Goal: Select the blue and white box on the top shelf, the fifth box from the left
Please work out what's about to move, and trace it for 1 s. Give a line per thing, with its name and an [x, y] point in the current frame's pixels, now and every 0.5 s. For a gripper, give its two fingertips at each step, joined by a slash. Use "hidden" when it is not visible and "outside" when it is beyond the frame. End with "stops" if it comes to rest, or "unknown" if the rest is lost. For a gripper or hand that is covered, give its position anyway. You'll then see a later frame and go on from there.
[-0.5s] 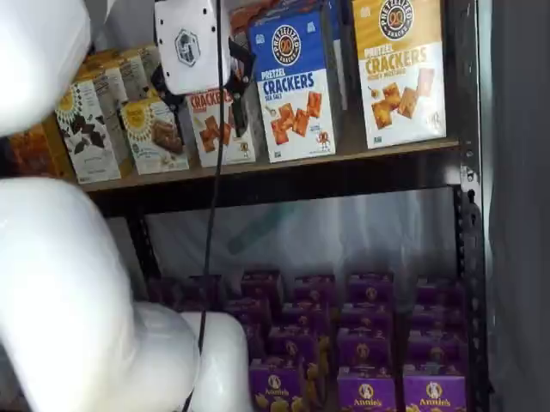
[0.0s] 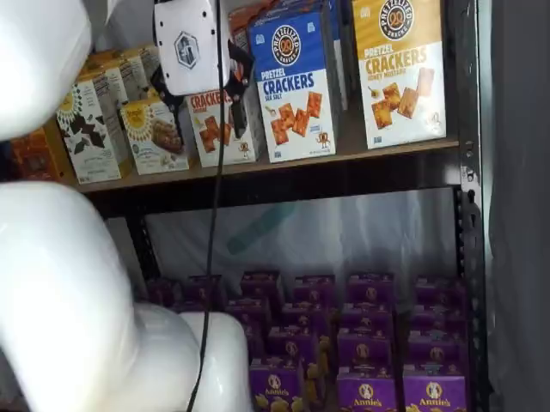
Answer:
robot gripper: [183, 145]/[240, 138] [203, 117]/[256, 106] [216, 80]/[267, 70]

